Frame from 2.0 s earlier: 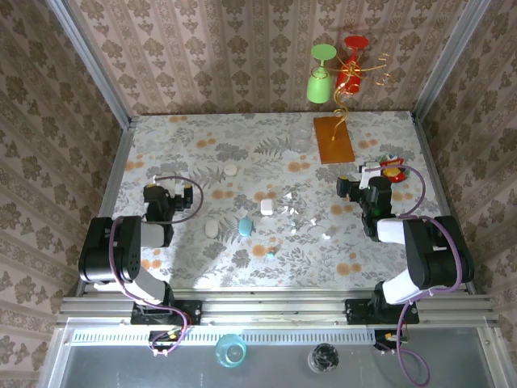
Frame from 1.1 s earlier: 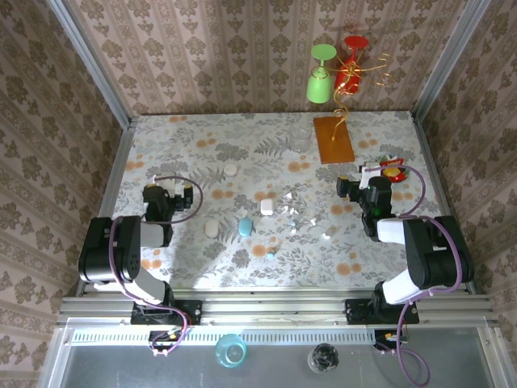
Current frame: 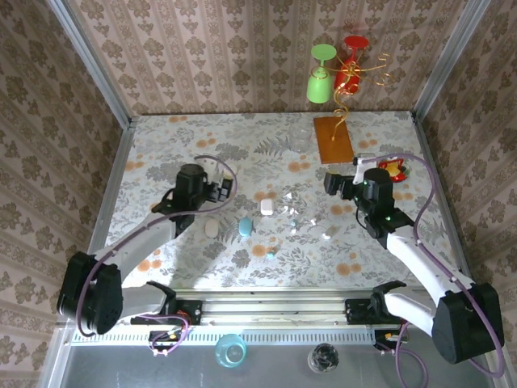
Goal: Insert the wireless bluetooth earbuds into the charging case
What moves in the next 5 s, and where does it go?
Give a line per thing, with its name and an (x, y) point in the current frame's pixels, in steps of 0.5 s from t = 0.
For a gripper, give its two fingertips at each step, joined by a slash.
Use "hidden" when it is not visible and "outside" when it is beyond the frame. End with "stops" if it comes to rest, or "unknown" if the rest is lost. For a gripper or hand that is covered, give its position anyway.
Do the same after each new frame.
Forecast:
blue charging case: (246, 226) (246, 226) (246, 226) hidden hidden (279, 205) (287, 208) (288, 205) (290, 196) (286, 180) (278, 175)
robot's left gripper: (197, 170)/(226, 178) (233, 204)/(260, 210) (240, 222)/(260, 224) (244, 228)/(253, 229) (251, 209)/(260, 213) (275, 203)/(278, 212) (286, 205)/(287, 215) (285, 203)/(287, 214) (284, 195)/(288, 213) (268, 172)/(279, 199) (267, 167)/(277, 194)
robot's right gripper: (331, 172)/(359, 172) (313, 188)/(340, 187) (312, 189)/(338, 189) (313, 188)/(340, 189) (319, 179)/(341, 186) (305, 190)/(315, 199) (289, 202)/(295, 209) (287, 204)/(292, 210) (290, 201)/(292, 204) (294, 178)/(294, 182) (284, 175)/(283, 180)

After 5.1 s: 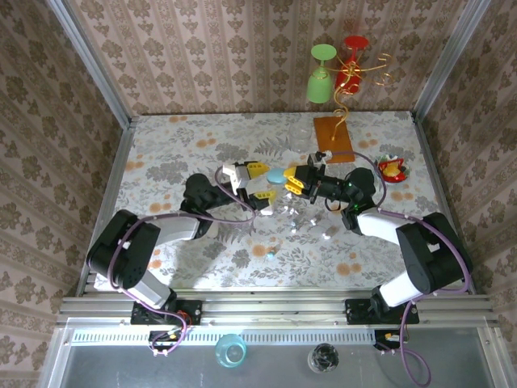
blue charging case: (276, 175) (275, 175) (274, 175) (274, 175) (273, 175) (272, 177) (271, 180) (270, 183) stops
robot's left gripper: (269, 169)/(276, 191) (274, 171)/(279, 189) (275, 173)/(278, 185) (276, 171)/(279, 185) (277, 172)/(280, 186) (277, 173)/(279, 184) (271, 177)/(274, 188) (271, 182)/(273, 192) (271, 183)/(274, 193) (270, 186)/(272, 196) (270, 188)/(271, 198)
robot's right gripper: (284, 174)/(283, 178) (283, 173)/(281, 177) (282, 173)/(281, 177) (282, 174)/(280, 178) (282, 174)/(280, 178) (284, 169)/(280, 181) (294, 170)/(309, 163) (278, 195)/(292, 166) (275, 188)/(289, 160) (272, 178)/(288, 152) (269, 177)/(274, 166)

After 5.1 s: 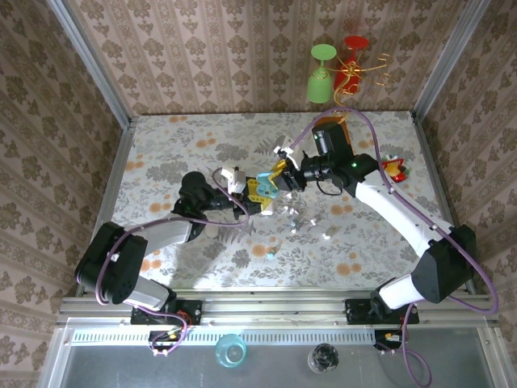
blue charging case: (267, 185) (268, 183) (269, 181) (269, 179) (268, 181) (267, 181) (267, 179) (267, 178) (267, 178) (263, 173) (253, 167)
robot's left gripper: (270, 189)/(271, 199) (270, 187)/(271, 203) (268, 182)/(271, 198) (269, 178)/(272, 194) (270, 178)/(272, 194) (269, 178)/(272, 194) (269, 180)/(271, 193) (269, 180)/(271, 193) (270, 182)/(271, 191) (264, 176)/(267, 185) (259, 171)/(262, 181)
robot's right gripper: (270, 178)/(272, 172) (270, 175)/(271, 174) (271, 172)/(272, 170) (272, 170)/(272, 169) (271, 172)/(272, 170) (270, 173)/(270, 172) (269, 171)/(270, 169) (269, 171)/(270, 170) (269, 172)/(270, 168) (283, 180)/(294, 159) (301, 187)/(317, 184)

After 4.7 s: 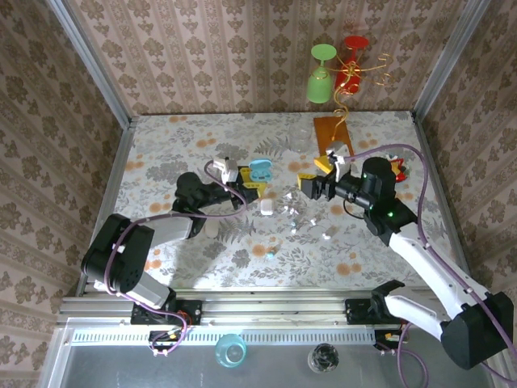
blue charging case: (261, 171) (245, 164) (237, 161) (233, 161) (231, 160) (219, 155) (206, 146) (204, 146) (202, 145) (201, 144) (205, 145)
robot's left gripper: (262, 174)/(265, 183) (254, 170)/(258, 179) (237, 163)/(243, 172) (236, 163)/(241, 173) (234, 163)/(240, 172) (221, 157)/(228, 165) (207, 149)/(215, 157) (205, 148)/(213, 156) stops
robot's right gripper: (298, 175)/(314, 161) (288, 209)/(303, 208) (259, 241)/(272, 239) (259, 247)/(269, 245) (267, 254)/(274, 254) (270, 251)/(281, 247) (262, 257)/(271, 249) (264, 257)/(271, 250) (267, 259)/(272, 254) (269, 258)/(273, 255) (285, 238)/(289, 236)

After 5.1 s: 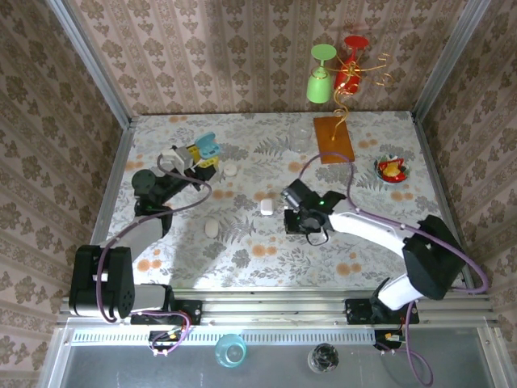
blue charging case: (208, 145) (236, 158) (253, 169) (264, 176) (266, 176) (267, 176) (267, 176) (264, 173) (255, 170) stops
blue earbud: hidden (286, 201) (278, 192) (267, 178) (262, 179) (262, 179) (261, 179) (259, 176) (251, 175) stops
robot's left gripper: (209, 147)/(217, 156) (240, 160)/(246, 170) (257, 172)/(262, 182) (265, 176)/(269, 187) (268, 177)/(272, 188) (268, 177)/(272, 188) (268, 177)/(272, 188) (265, 174)/(270, 184) (255, 170)/(260, 181) stops
robot's right gripper: (290, 227)/(293, 227) (291, 203)/(293, 205) (281, 187)/(283, 188) (267, 176)/(269, 177) (264, 178)/(265, 178) (263, 179)/(264, 180) (262, 178)/(266, 180) (272, 173)/(280, 174) (298, 203)/(308, 205) (290, 219)/(299, 220) (291, 222)/(299, 222)

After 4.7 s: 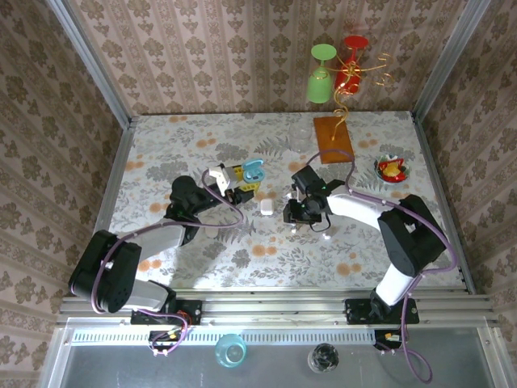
robot's right gripper: (288, 219)/(297, 219) (293, 222)/(300, 222) (296, 222)/(302, 222) (301, 217)/(305, 217) (302, 224)/(311, 225) (294, 217)/(308, 218) (292, 219)/(305, 220) (286, 228)/(298, 228) (285, 222)/(297, 222) (283, 217)/(293, 217) (286, 223)/(294, 224)

